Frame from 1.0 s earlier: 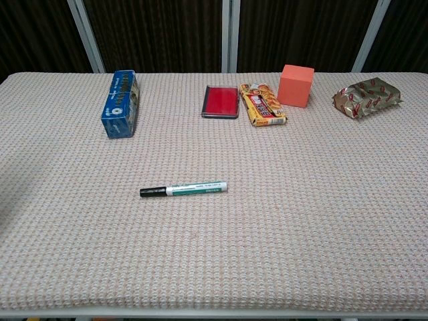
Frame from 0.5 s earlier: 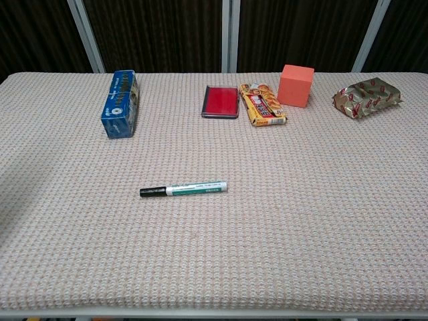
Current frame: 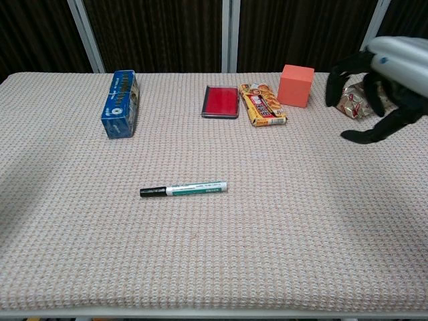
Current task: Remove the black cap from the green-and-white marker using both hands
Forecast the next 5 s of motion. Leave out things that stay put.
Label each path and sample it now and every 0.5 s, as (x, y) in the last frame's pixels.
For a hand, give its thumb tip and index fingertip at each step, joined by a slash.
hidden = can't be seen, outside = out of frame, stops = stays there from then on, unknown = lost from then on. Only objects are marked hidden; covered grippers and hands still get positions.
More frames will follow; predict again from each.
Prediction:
green-and-white marker: (194, 189) (194, 189) (194, 189) (194, 189) (194, 189) (194, 189) (201, 179) (213, 123) (195, 84) (170, 69) (161, 67)
black marker cap: (153, 192) (153, 192) (153, 192) (153, 192) (153, 192) (153, 192) (162, 186) (175, 124) (157, 82) (132, 67) (123, 66)
left robot hand: outside outside outside outside outside outside outside outside (50, 102)/(52, 47) (95, 81)/(93, 45) (108, 77)/(106, 54)
right robot hand: (342, 134)/(330, 104) (254, 168)/(245, 152) (232, 188)/(219, 171) (219, 199)/(200, 176) (210, 195)/(195, 175) (211, 197)/(199, 182) (219, 184)/(207, 171) (232, 131)/(222, 116) (215, 93)/(206, 78) (191, 80)/(186, 65) (181, 79)/(177, 64)

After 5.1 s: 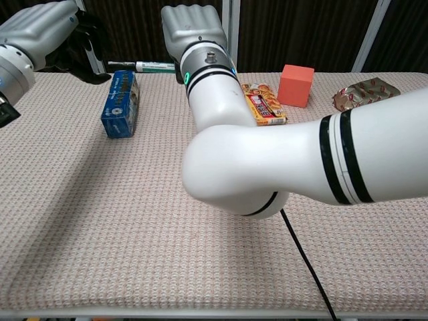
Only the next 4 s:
green-and-white marker: (160, 68) (159, 68) (159, 69) (156, 72) (154, 76) (185, 86) (242, 132) (246, 157) (246, 157)
black marker cap: (122, 66) (121, 67) (121, 69) (118, 72) (116, 75) (94, 79) (92, 144) (113, 171) (113, 171)
left robot hand: (109, 77)/(107, 56) (121, 77)/(118, 56) (120, 80)/(117, 62) (121, 81)/(117, 66) (120, 82)/(116, 70) (97, 86)/(91, 72) (92, 147)/(88, 131) (98, 162)/(102, 125) outside
right robot hand: (180, 80)/(176, 64) (179, 80)/(175, 65) (179, 81)/(175, 66) (176, 84)/(172, 69) (175, 87)/(172, 72) (209, 98)/(200, 80) (265, 142)/(257, 122) (294, 165)/(290, 124) (371, 151)/(370, 92)

